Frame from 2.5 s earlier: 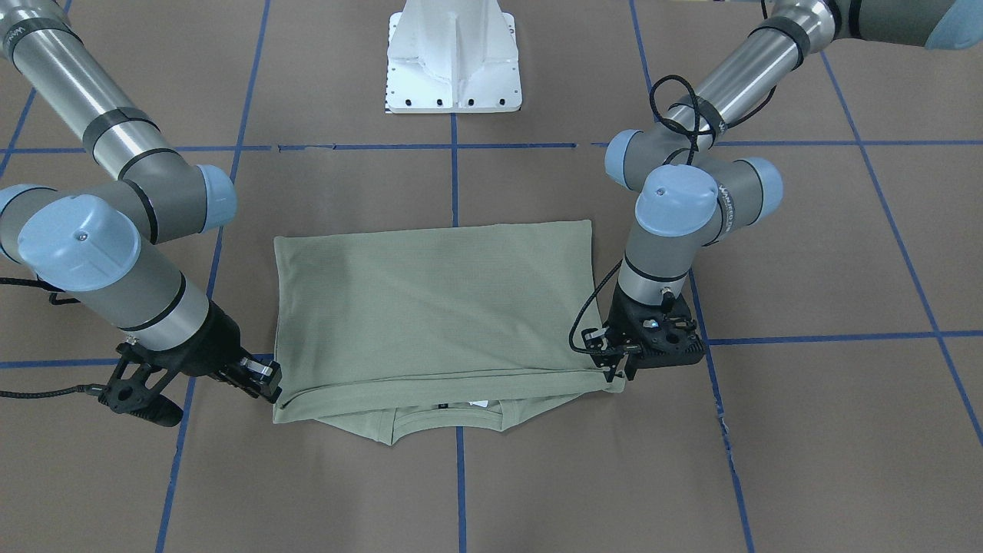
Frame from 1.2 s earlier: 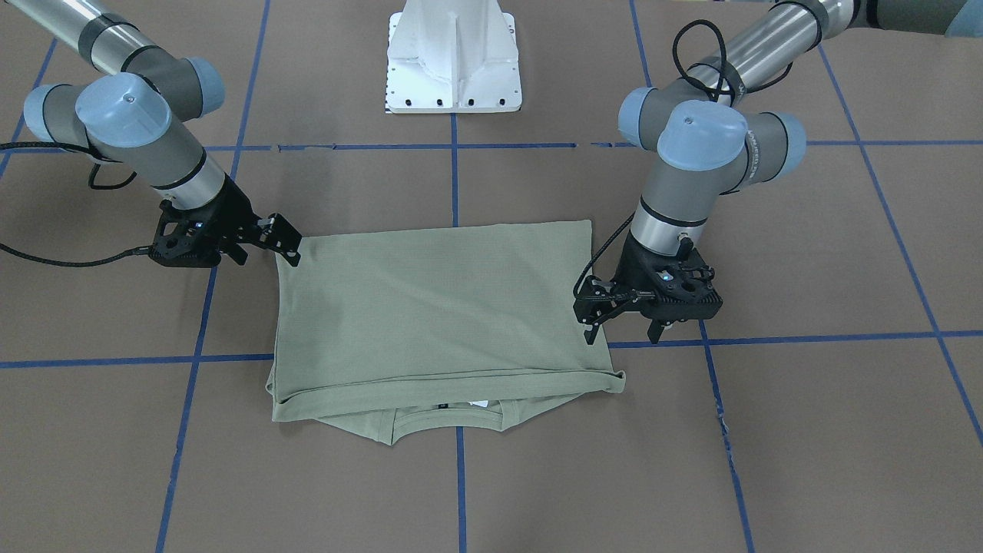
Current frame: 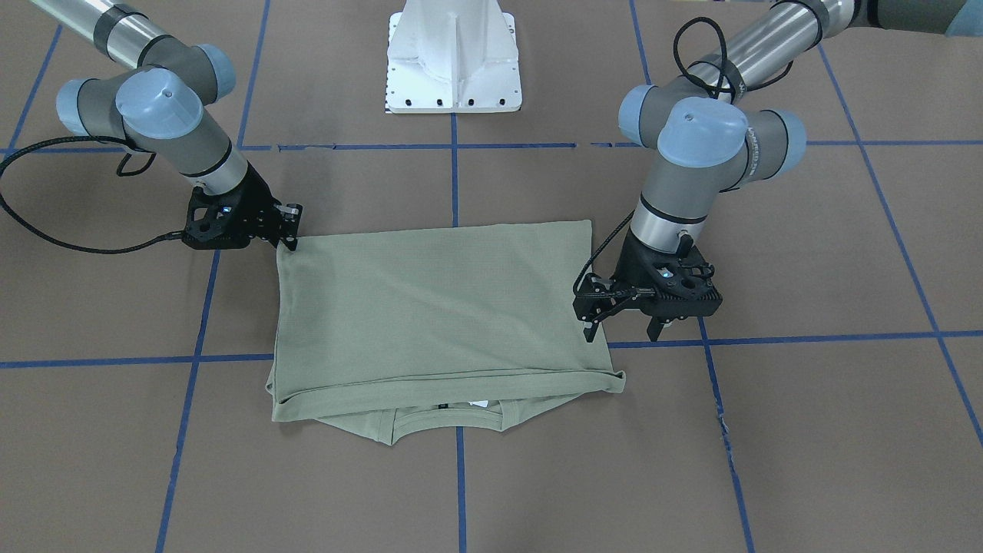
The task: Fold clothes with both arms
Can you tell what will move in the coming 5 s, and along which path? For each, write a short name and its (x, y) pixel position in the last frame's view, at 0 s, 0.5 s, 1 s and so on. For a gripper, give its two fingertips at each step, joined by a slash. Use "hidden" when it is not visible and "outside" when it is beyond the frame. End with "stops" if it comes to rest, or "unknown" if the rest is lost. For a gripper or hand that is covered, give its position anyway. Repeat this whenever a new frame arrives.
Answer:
green T-shirt: (439, 324) (417, 303) (390, 273) (354, 228) (344, 215) (344, 215) (344, 215) (344, 215) (344, 215) (351, 220) (383, 240)
robot's left gripper: (648, 339)/(590, 339) (647, 338)/(589, 338) (657, 331)/(599, 331) (660, 328)/(601, 328) (623, 300)/(567, 298) (536, 210)/(488, 211) (515, 172)/(473, 180) (519, 187)/(481, 197) (506, 191)/(486, 196) (502, 202)/(500, 202) (535, 243)/(532, 244)
robot's right gripper: (298, 246)/(281, 247) (284, 227)/(282, 227) (278, 144)/(276, 144) (270, 67)/(260, 70) (281, 86)/(238, 97) (266, 143)/(219, 154) (263, 170)/(215, 179) (266, 178)/(218, 186) (266, 179)/(217, 187) (264, 180)/(216, 188) (262, 186)/(213, 193)

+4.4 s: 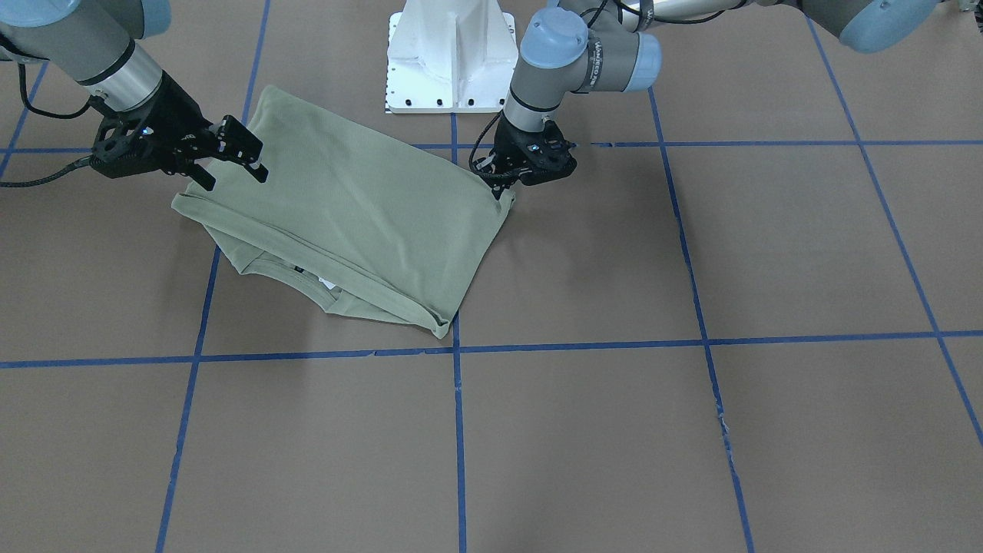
green T-shirt: (344, 215) (376, 235) (406, 256) (414, 290) (421, 319) (424, 323) stops
robot's left gripper: (499, 196)/(496, 197) (527, 233)/(524, 234) (552, 284)/(549, 284) (548, 368)/(545, 369) (513, 427)/(510, 427) (523, 449)/(509, 450) (597, 447)/(537, 451) (648, 381)/(589, 378) (669, 332)/(611, 325) stops
robot's right gripper: (265, 180)/(217, 187) (262, 185)/(213, 192) (263, 189)/(214, 196) (264, 189)/(216, 196) (265, 190)/(216, 196) (263, 197)/(213, 203) (295, 209)/(242, 212) (343, 240)/(284, 241) (369, 267)/(312, 270) (384, 274)/(329, 277) (375, 274)/(321, 277)

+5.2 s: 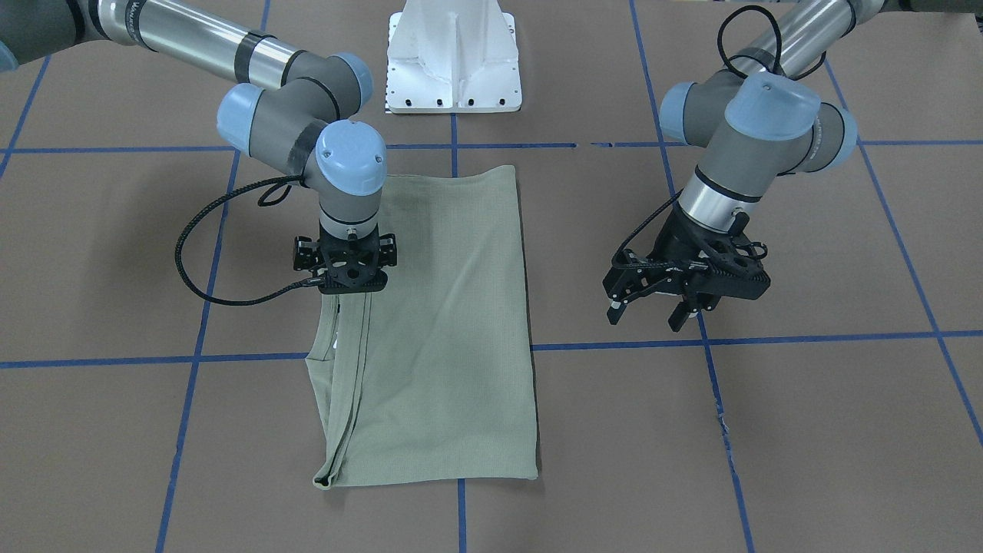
robot's right gripper: (372, 273)/(318, 276) (366, 272)/(312, 275) (364, 273)/(310, 276) (371, 273)/(317, 277) (375, 276)/(321, 281) (371, 278)/(317, 283) (365, 281)/(311, 286) (354, 283)/(300, 288) (339, 282)/(284, 287) (321, 288)/(264, 293) (305, 297)/(246, 304)

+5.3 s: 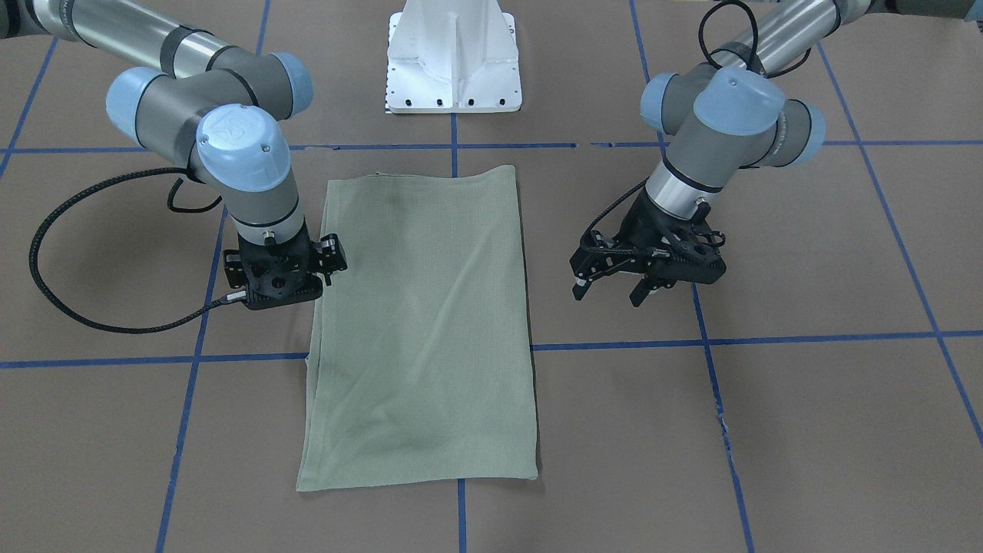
robot's left gripper: (634, 306)/(581, 299) (560, 216)/(517, 217) (518, 169)/(478, 175) (518, 172)/(480, 179) (516, 175)/(481, 182) (514, 180)/(485, 186) (510, 182)/(486, 186) (496, 182)/(494, 183) (491, 179)/(490, 179) stops
robot's right gripper: (324, 284)/(264, 294) (327, 242)/(266, 249) (328, 213)/(267, 219) (329, 211)/(269, 218) (328, 212)/(268, 219) (328, 213)/(267, 219) (329, 212)/(268, 219) (330, 211)/(269, 217) (360, 198)/(304, 196) (389, 187)/(343, 173) (380, 184)/(341, 163)

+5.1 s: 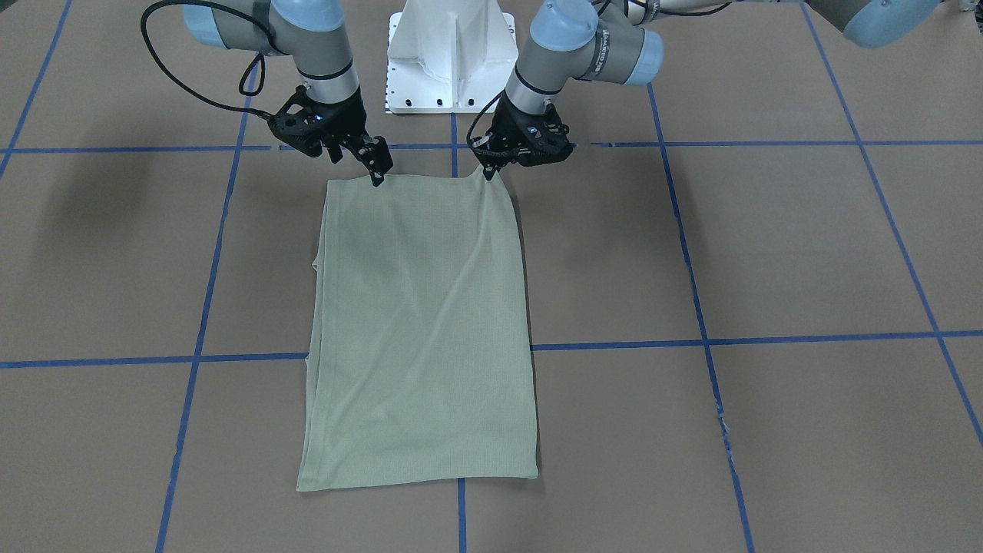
green T-shirt: (421, 330) (421, 330) (421, 330) (421, 330) (420, 328) (419, 326) (423, 311) (437, 257) (447, 228) (447, 252) (447, 277)
robot's left gripper: (488, 177)/(487, 177) (486, 177)/(485, 177) (485, 177)/(484, 177) (485, 178)/(484, 178) (485, 178)/(484, 178) (485, 176)/(484, 176) (481, 155)/(480, 155) (486, 90)/(485, 90) (507, 68)/(505, 68) (504, 142)/(503, 142) (513, 227)/(512, 227)
robot's right gripper: (378, 184)/(340, 163) (380, 186)/(343, 164) (380, 190)/(343, 168) (381, 191)/(344, 169) (370, 187)/(358, 180) (377, 183)/(375, 182) (386, 171)/(385, 170) (396, 125)/(394, 124) (397, 98)/(395, 98) (398, 159)/(396, 159) (395, 241)/(393, 240)

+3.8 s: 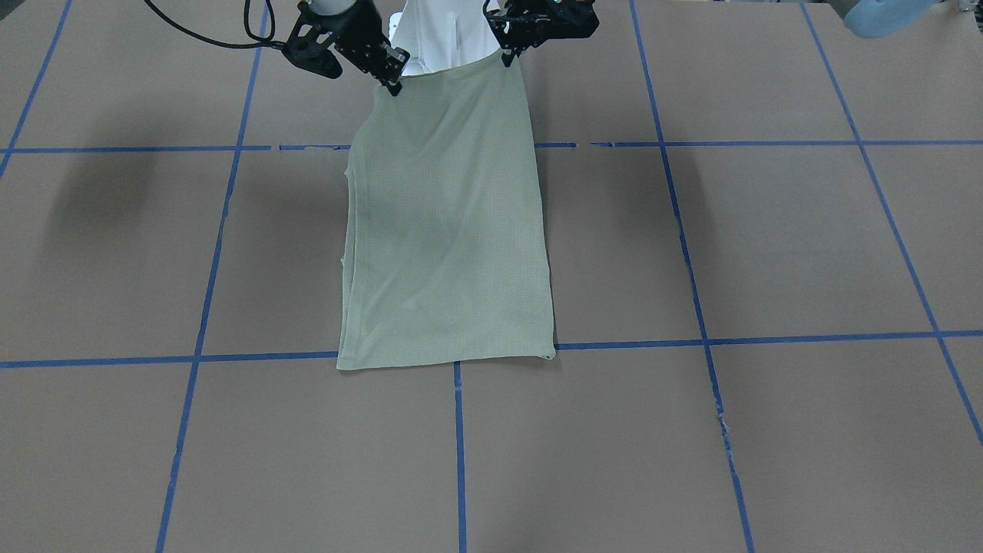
green T-shirt: (447, 220) (447, 244) (447, 269) (447, 289) (445, 295) stops
robot's left gripper: (507, 65)/(505, 65) (500, 108)/(498, 108) (513, 206)/(512, 206) (513, 257)/(512, 257) (518, 287)/(517, 287) (564, 353)/(539, 360) (617, 370)/(564, 381) (668, 368)/(610, 369) (686, 367)/(628, 366) (694, 368)/(636, 366) (834, 378)/(769, 368)
robot's right gripper: (398, 94)/(396, 93) (397, 134)/(395, 133) (397, 217)/(394, 216) (394, 277)/(392, 276) (389, 303)/(387, 301) (383, 353)/(366, 341) (377, 383)/(331, 354) (384, 368)/(336, 342) (391, 349)/(346, 322) (386, 347)/(334, 328) (256, 380)/(194, 374)

